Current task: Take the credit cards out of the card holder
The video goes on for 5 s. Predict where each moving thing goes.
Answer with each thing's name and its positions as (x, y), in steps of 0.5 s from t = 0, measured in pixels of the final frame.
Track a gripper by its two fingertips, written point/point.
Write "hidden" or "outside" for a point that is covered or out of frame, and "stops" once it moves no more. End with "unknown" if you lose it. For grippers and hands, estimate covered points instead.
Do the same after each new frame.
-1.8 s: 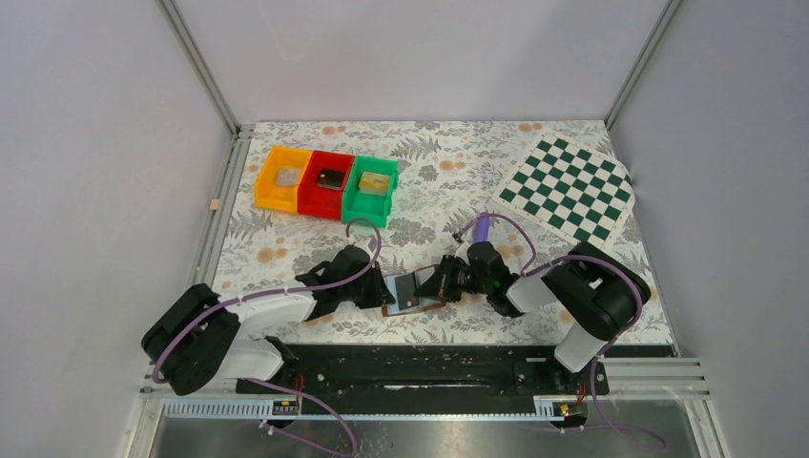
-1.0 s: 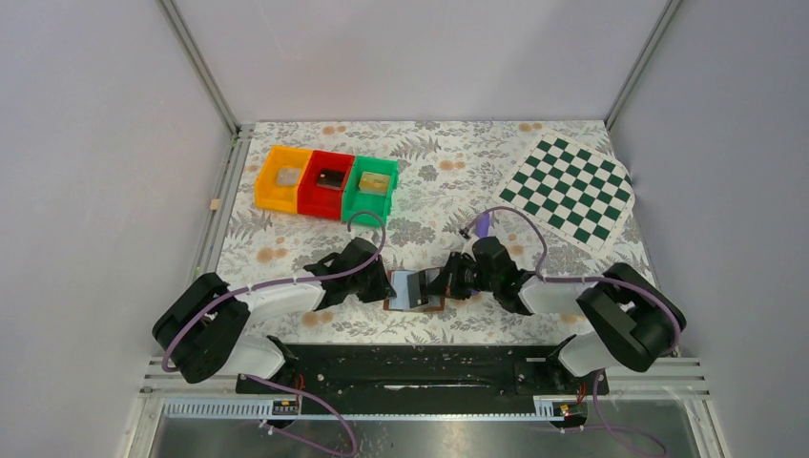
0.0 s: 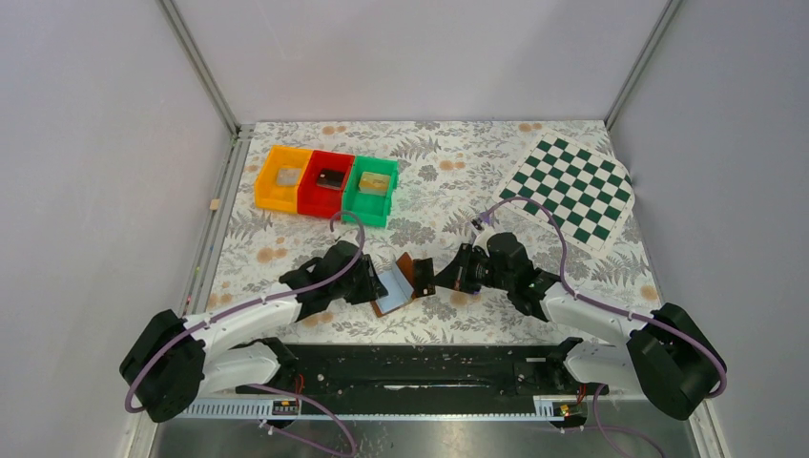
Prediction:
black credit card: (423, 277) (419, 272) (413, 263) (413, 258) (415, 251) (415, 248) (411, 255) (409, 274) (412, 289) stops
robot's left gripper: (380, 292)/(386, 291) (385, 290)/(393, 288) (390, 284)/(400, 282) (391, 271)/(405, 271) (390, 272)/(405, 273) (394, 264)/(408, 264) (406, 264)/(407, 264) (398, 283)/(398, 283) (400, 297)/(400, 297) stops
robot's right gripper: (432, 280)/(432, 280) (427, 275)/(427, 275) (422, 267)/(422, 267) (423, 261)/(423, 261) (424, 256)/(424, 256) (423, 249)/(423, 249) (420, 261)/(420, 261) (416, 259)/(422, 257) (418, 271)/(421, 264) (420, 278)/(421, 273) (418, 274)/(418, 274)

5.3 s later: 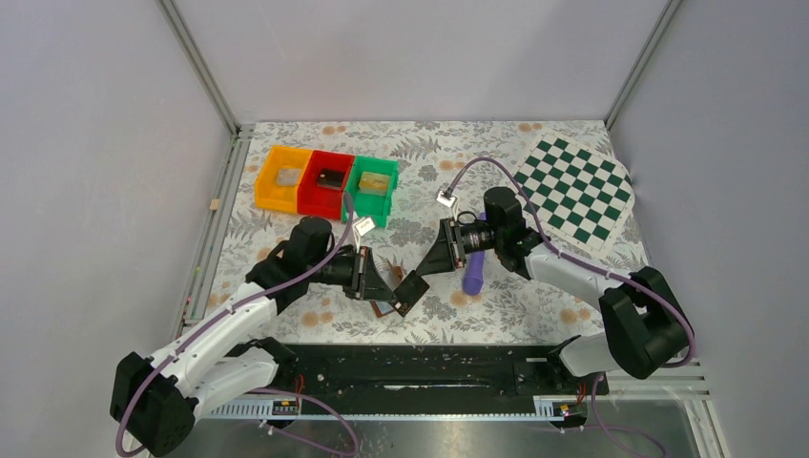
black credit card: (410, 294) (410, 288) (406, 265) (402, 248) (393, 237) (326, 171) (320, 168) (323, 167) (328, 169) (330, 172) (330, 176)
robot's left gripper: (396, 296)/(396, 296) (398, 291)/(398, 291) (381, 261)/(389, 262) (387, 250)/(391, 250) (380, 241)/(381, 241) (317, 171)/(317, 171) (311, 163)/(311, 163) (313, 159)/(314, 159) (322, 163)/(323, 163) (323, 163)/(323, 162) (316, 157)/(319, 157)
robot's right gripper: (415, 273)/(416, 271) (416, 276)/(416, 275) (412, 256)/(412, 256) (413, 239)/(413, 239) (413, 237)/(415, 239) (419, 249)/(431, 251) (423, 266)/(440, 268) (419, 256)/(439, 257) stops

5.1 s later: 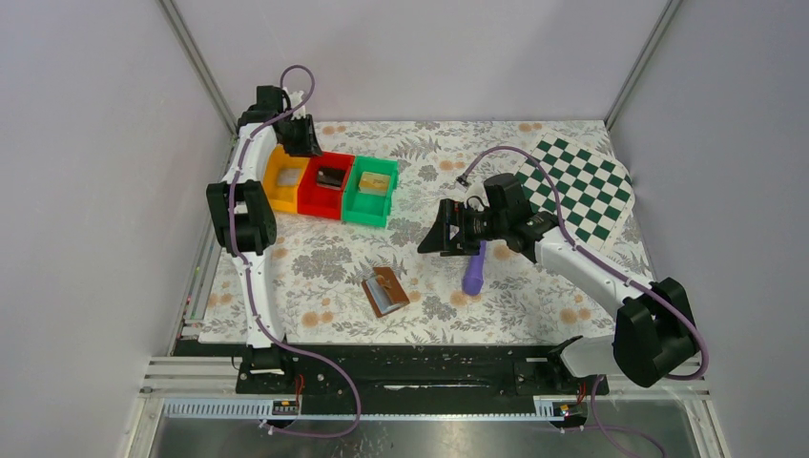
robot's left gripper: (314, 154)/(320, 153) (304, 136)/(315, 133) (338, 191)/(347, 188) (337, 266)/(346, 262) (337, 274)/(346, 269) (352, 283)/(360, 278) (362, 283)/(369, 278) (359, 281)/(367, 276) (353, 285)/(362, 280) (353, 288)/(364, 283) (361, 291)/(373, 288)
robot's right gripper: (419, 249)/(440, 252) (420, 249)/(440, 252) (413, 260)/(436, 259) (374, 311)/(394, 301) (364, 315)/(385, 303) (378, 297)/(399, 285) (385, 288)/(410, 267) (393, 285)/(406, 268) (396, 279)/(396, 279) (408, 297)/(408, 297) (411, 299)/(411, 299)

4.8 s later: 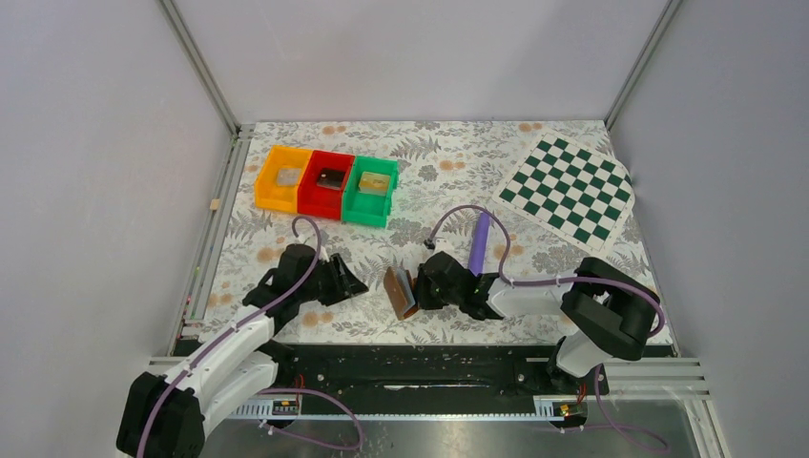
brown card holder: (402, 292) (394, 299) stops
robot's left gripper: (357, 291)/(366, 287) (374, 286)/(386, 283) (370, 289)/(380, 286) (366, 297)/(370, 296) (365, 300)/(367, 300) (365, 303)/(368, 303) (370, 302)/(373, 301) (380, 299)/(384, 298) (383, 298)/(387, 298) (374, 296)/(375, 295) (368, 302)/(372, 301)

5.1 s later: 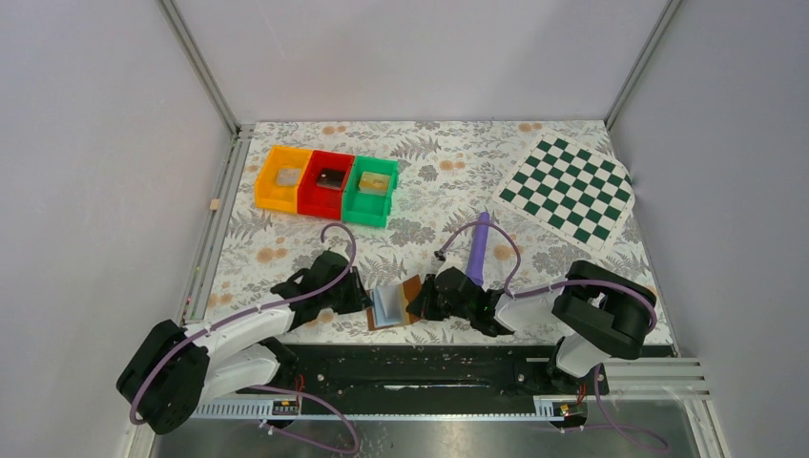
brown card holder: (394, 305) (394, 305) (394, 305) (398, 306) (398, 306) (396, 306) (395, 307) (394, 308) (399, 312) (404, 314) (408, 314)
robot's left gripper: (368, 303)/(371, 302) (370, 301)/(374, 301) (375, 301)/(379, 300) (379, 303)/(383, 303) (384, 300)/(388, 300) (396, 302)/(401, 302) (398, 304)/(403, 304) (402, 304)/(408, 304) (407, 309)/(412, 309) (412, 307)/(417, 307) (414, 308)/(418, 309)

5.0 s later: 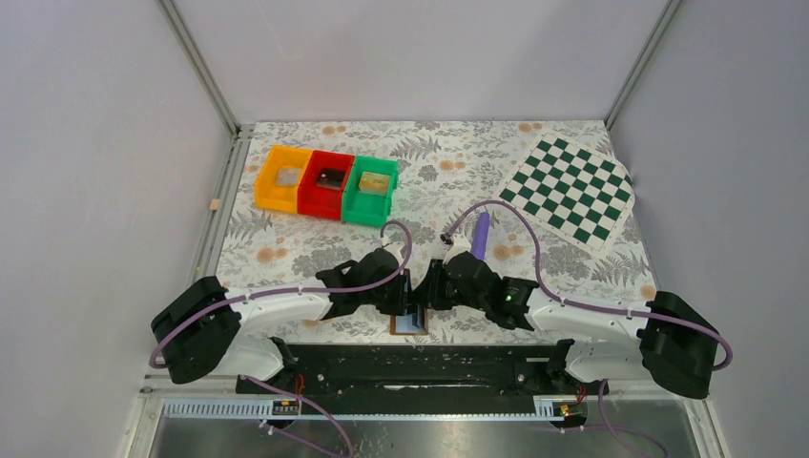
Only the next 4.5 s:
robot's left gripper: (415, 309)/(418, 309) (413, 306)/(413, 306) (402, 305)/(402, 305) (399, 305)/(399, 305) (399, 305)/(399, 305) (399, 306)/(399, 306) (399, 305)/(399, 305) (391, 310)/(394, 309) (385, 306)/(385, 306) (386, 306)/(386, 306)
robot's right gripper: (411, 296)/(414, 295) (415, 298)/(418, 298) (403, 292)/(406, 292) (397, 291)/(400, 291) (396, 288)/(399, 288) (396, 289)/(399, 290) (409, 296)/(412, 297) (412, 307)/(417, 307) (403, 312)/(408, 311) (391, 299)/(398, 300)

